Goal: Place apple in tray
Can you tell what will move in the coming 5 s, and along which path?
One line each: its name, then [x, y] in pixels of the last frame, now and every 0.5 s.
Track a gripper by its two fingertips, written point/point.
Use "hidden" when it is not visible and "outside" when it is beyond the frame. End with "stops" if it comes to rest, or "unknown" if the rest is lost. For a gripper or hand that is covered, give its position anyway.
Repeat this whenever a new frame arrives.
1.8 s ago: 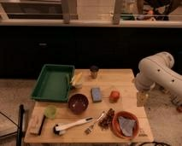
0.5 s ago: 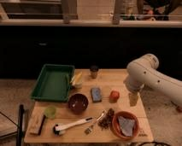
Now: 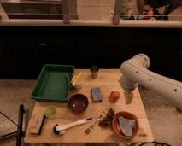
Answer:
robot's right gripper: [128, 103]/[121, 84] [126, 101]/[118, 83] [125, 100]/[117, 83] [125, 99]/[116, 82] [125, 97]/[116, 81] [125, 96]/[115, 81] [124, 96]/[114, 81] [123, 97]/[113, 82] [124, 99]/[113, 84] [123, 101]/[112, 86] [121, 101]/[111, 87]

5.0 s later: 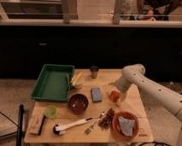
red apple: [114, 96] [114, 96] [113, 96] [113, 96] [111, 92] [110, 88] [108, 84] [105, 83] [100, 83] [95, 82] [90, 82]
robot's right gripper: [121, 101]/[111, 87] [121, 101]/[111, 88] [116, 98]/[113, 94] [115, 97]/[114, 96] [117, 93]/[116, 92] [119, 88]/[118, 87] [113, 84]/[112, 83] [106, 83]/[105, 82] [101, 82]/[100, 82] [95, 82]/[94, 81] [90, 82]/[89, 81]

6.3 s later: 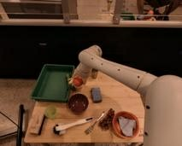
red apple: [78, 81] [75, 80] [71, 79] [68, 78] [65, 77] [64, 77] [63, 78] [62, 79] [61, 79] [60, 80] [59, 80]
robot's right gripper: [80, 82]/[79, 82] [81, 79]/[80, 79] [78, 79]/[76, 78] [71, 78]/[70, 78] [65, 78]/[64, 78] [64, 81]/[63, 80] [63, 82]/[61, 82] [61, 83]/[60, 83] stops

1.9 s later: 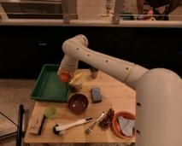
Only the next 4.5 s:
red apple: [65, 77] [64, 77] [63, 78] [62, 78] [61, 79] [60, 80] [59, 80] [58, 81] [58, 81] [57, 82]
robot's right gripper: [67, 77]/[66, 77] [66, 81]/[64, 80] [63, 82]/[62, 82] [61, 83]/[60, 82] [60, 83]/[59, 82] [60, 83]/[59, 83] [59, 83]/[58, 83] [59, 83]/[58, 83] [59, 83]/[58, 83] [62, 84]/[53, 82]

